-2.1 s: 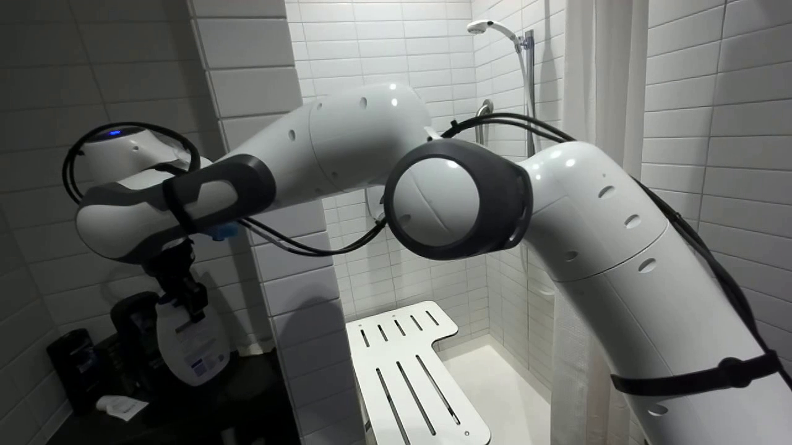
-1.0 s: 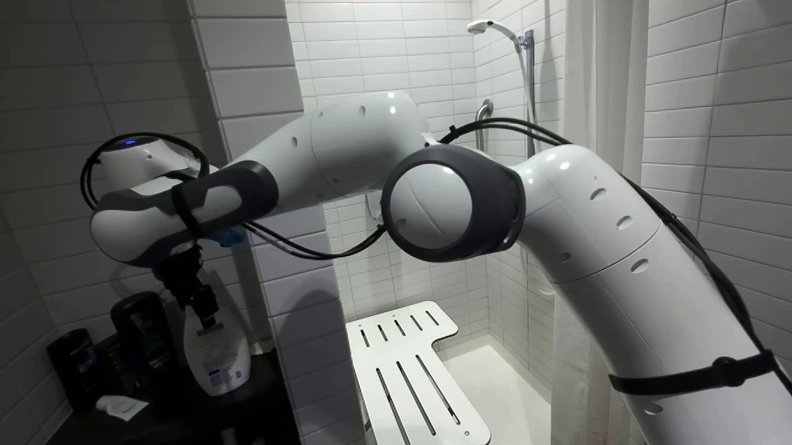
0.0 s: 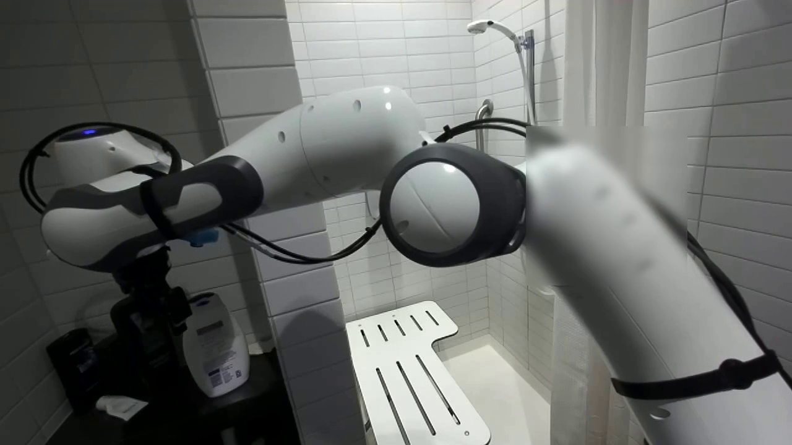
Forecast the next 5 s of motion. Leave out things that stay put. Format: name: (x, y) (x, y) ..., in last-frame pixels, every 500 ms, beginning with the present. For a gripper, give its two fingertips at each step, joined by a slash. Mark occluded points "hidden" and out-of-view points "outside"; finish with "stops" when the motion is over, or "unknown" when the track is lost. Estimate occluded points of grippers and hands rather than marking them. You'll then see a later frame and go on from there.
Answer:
gripper: (146, 313)/(177, 331) (97, 338)/(135, 359) (92, 394)/(136, 415) (131, 416)/(173, 441) (169, 415)/outside (198, 406)/(234, 443) (225, 399)/(259, 443) (255, 369)/(285, 417) (298, 326)/(328, 373) (349, 287)/(380, 332) (389, 250)/(420, 291)

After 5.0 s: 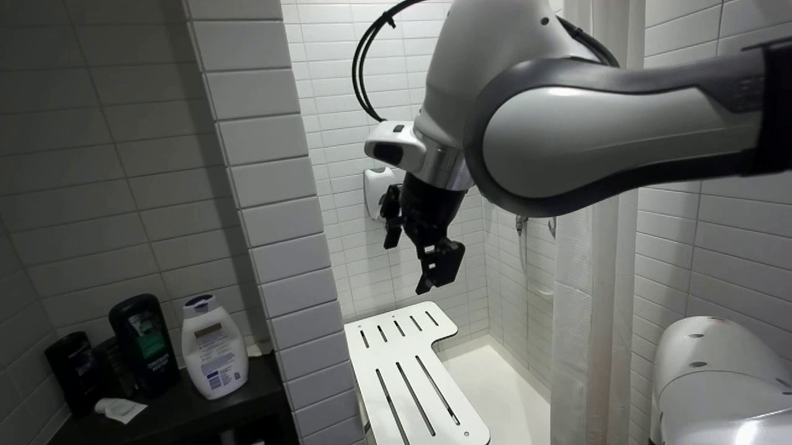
gripper: (389, 250)/(420, 291) (394, 247)/(425, 287) (402, 266)/(433, 305) (419, 253)/(443, 291) (418, 245)/(438, 283) (414, 240)/(429, 278) (419, 229)/(430, 267) (423, 224)/(433, 261) (402, 258)/(414, 296) (398, 262)/(408, 299) (418, 239)/(424, 274)

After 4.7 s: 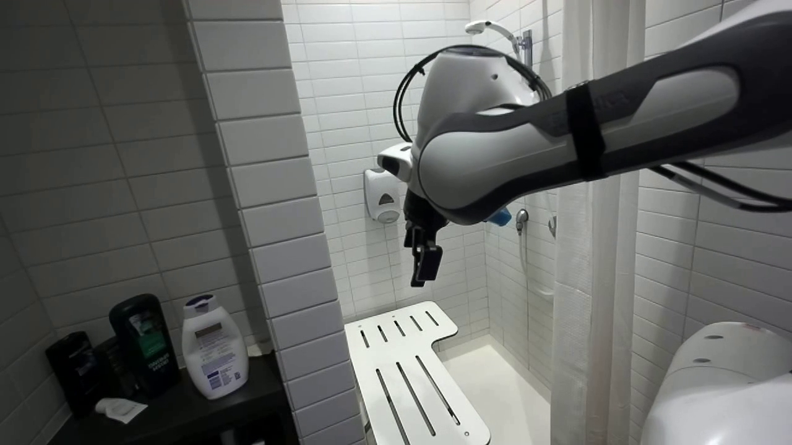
gripper: (407, 249)/(415, 285) (429, 228)/(434, 264) (463, 205)/(463, 240) (483, 202)/(480, 236) (513, 194)/(506, 227) (557, 182)/(551, 218) (617, 149)/(612, 190) (620, 147)/(614, 187) (620, 123)/(625, 167) (607, 99)/(630, 139) (604, 57)/(643, 86)

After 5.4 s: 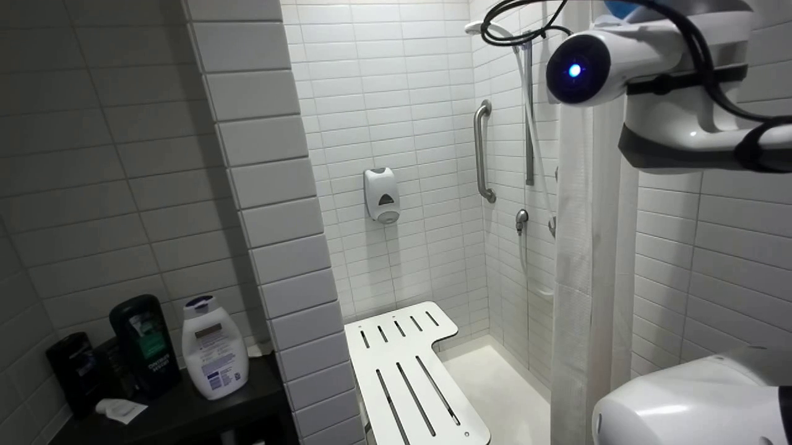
gripper: (609, 53)/(650, 79) (590, 80)/(635, 98) (589, 66)/(637, 80) (581, 67)/(624, 80) (579, 58)/(620, 68) (598, 35)/(640, 43) (598, 37)/(640, 45) (584, 69)/(623, 75) (578, 90)/(617, 91) (583, 111)/(623, 108) (593, 131)/(618, 127)

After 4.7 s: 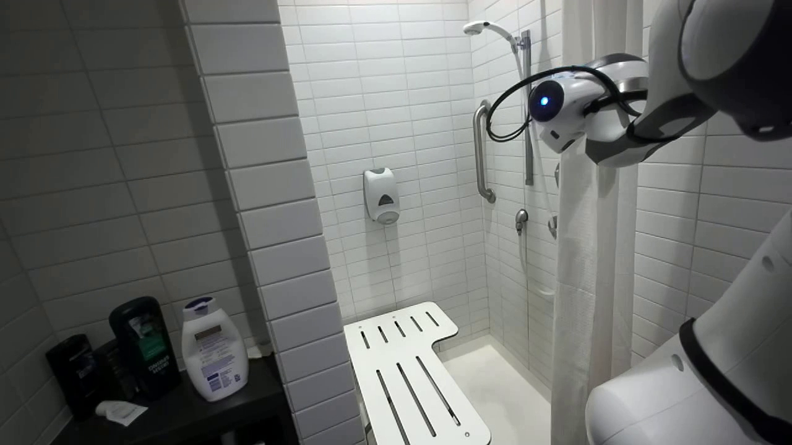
white shower curtain: (598, 220) (598, 220) (595, 220) (586, 219) (573, 217) (557, 214) (547, 213) (536, 212) (528, 211) stops
gripper: (588, 122)/(625, 117) (586, 139)/(601, 136) (559, 151)/(560, 150) (534, 156)/(534, 156) (505, 162)/(506, 161) (467, 169)/(468, 168) (439, 174)/(440, 174) (430, 176)/(430, 176) (422, 179)/(422, 179) stops

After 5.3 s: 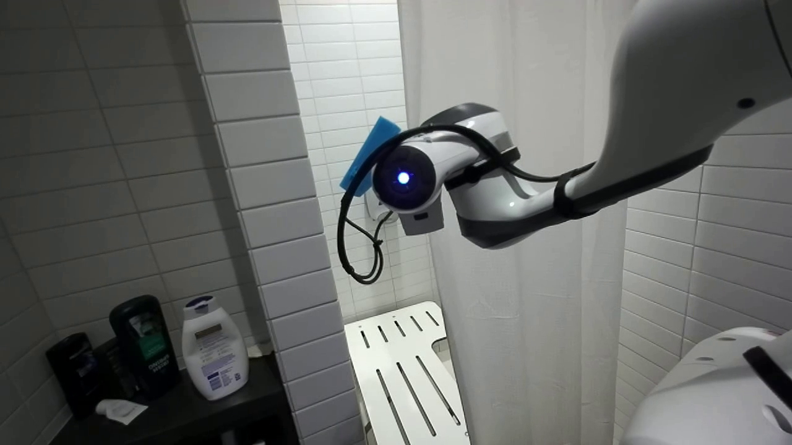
white shower curtain: (526, 211) (520, 211) (497, 211) (476, 210) (473, 209) (481, 208) (489, 208) stops
gripper: (416, 179)/(417, 178) (402, 181)/(402, 180) (360, 189)/(360, 188) (328, 208)/(330, 202) (328, 238)/(335, 213) (336, 267)/(347, 224) (362, 283)/(376, 238) (335, 344)/(345, 296) (301, 418)/(304, 365) outside/(283, 427) outside

